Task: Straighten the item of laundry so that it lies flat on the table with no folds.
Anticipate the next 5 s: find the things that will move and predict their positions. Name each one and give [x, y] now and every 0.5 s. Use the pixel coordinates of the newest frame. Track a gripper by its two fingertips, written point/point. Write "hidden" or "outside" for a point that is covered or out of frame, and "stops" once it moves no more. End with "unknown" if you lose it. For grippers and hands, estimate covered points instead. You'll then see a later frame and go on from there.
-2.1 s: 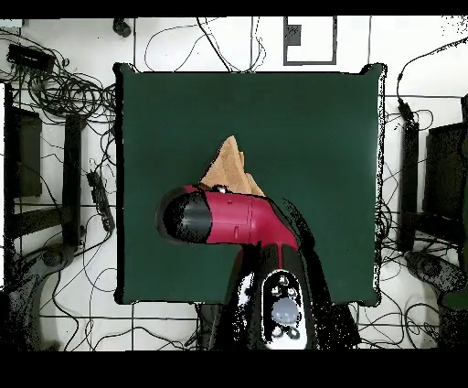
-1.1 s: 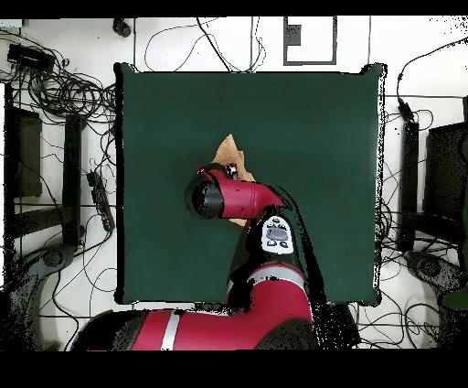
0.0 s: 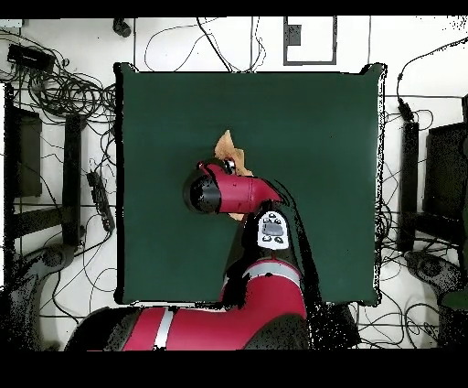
tan towel: [230, 180] [230, 181] [238, 186] [258, 176] [276, 164] [283, 143] [282, 125] [286, 125] [290, 129] stops
gripper: [221, 159]/[221, 159] [221, 160]/[221, 160] [234, 163]/[234, 163] [265, 154]/[266, 154] [288, 140]/[289, 140] [294, 118]/[295, 118] [294, 102]/[295, 102] [288, 92]/[309, 93] [284, 79]/[305, 80] [261, 72]/[282, 71] [234, 80]/[254, 79]

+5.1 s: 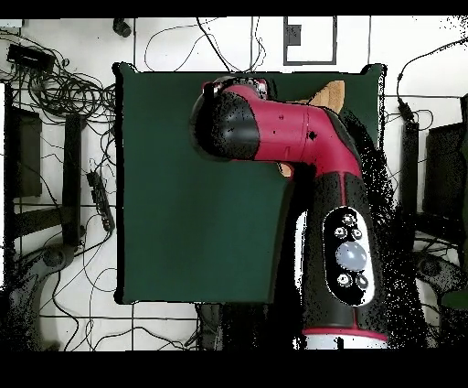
gripper: [232, 82]/[250, 81] [233, 103]/[250, 102] [242, 113]/[257, 113] [246, 114]/[261, 115] [253, 112]/[253, 112] [248, 111]/[248, 111] [237, 107]/[252, 107] [233, 112]/[248, 111] [230, 119]/[245, 119] [230, 125]/[244, 124] [231, 126]/[246, 125]

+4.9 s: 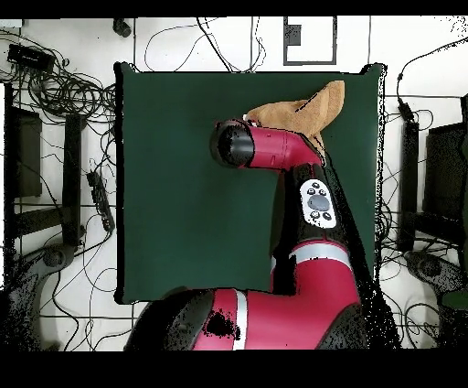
tan towel: [291, 130] [291, 130] [291, 130] [291, 130] [291, 130] [289, 131] [269, 138] [214, 152] [194, 154] [207, 159] [232, 163]
gripper: [230, 125]/[245, 125] [236, 132]/[250, 132] [237, 132]/[251, 132] [241, 131]/[248, 131] [243, 129]/[243, 129] [239, 133]/[239, 133] [209, 151]/[209, 151] [176, 166]/[176, 166] [167, 171]/[167, 171] [190, 176]/[190, 176] [245, 171]/[245, 171]

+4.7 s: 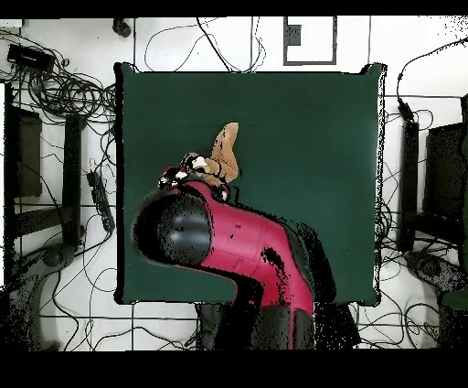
tan towel: [216, 162] [243, 163] [269, 163] [285, 160] [282, 159] [286, 155] [309, 141] [325, 131] [309, 140] [310, 140] [291, 144]
gripper: [206, 176]/[206, 176] [269, 169]/[269, 169] [307, 163]/[307, 163] [313, 157]/[313, 157] [302, 151]/[302, 151] [320, 148]/[320, 148] [349, 133]/[349, 133] [362, 122]/[362, 122] [336, 127]/[336, 127] [298, 137]/[298, 137] [251, 139]/[251, 139]

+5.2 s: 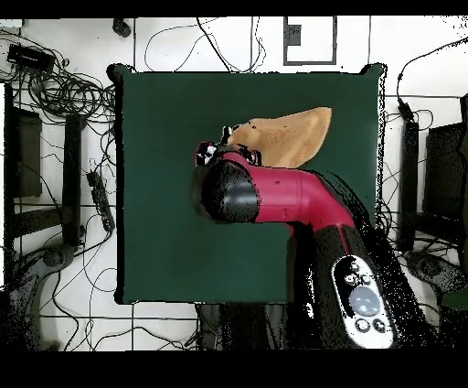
tan towel: [276, 146] [243, 149] [238, 149] [229, 157] stops
gripper: [224, 146]/[224, 146] [200, 152]/[200, 152] [210, 153]/[212, 154] [208, 150]/[226, 156] [208, 147]/[227, 154] [217, 133]/[234, 139] [229, 102]/[245, 108] [236, 92]/[252, 97] [235, 96]/[250, 102] [206, 102]/[222, 107] [192, 104]/[207, 109]

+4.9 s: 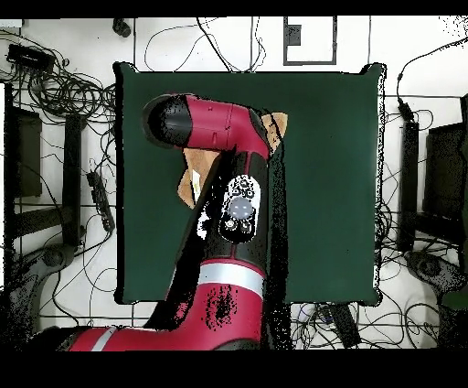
gripper: [194, 103]/[209, 108] [193, 107]/[208, 112] [196, 114]/[210, 118] [196, 118]/[210, 122] [186, 116]/[199, 121] [180, 117]/[193, 123] [182, 124]/[195, 130] [177, 128]/[191, 134] [178, 121]/[192, 128] [181, 119]/[194, 126] [183, 125]/[196, 131]

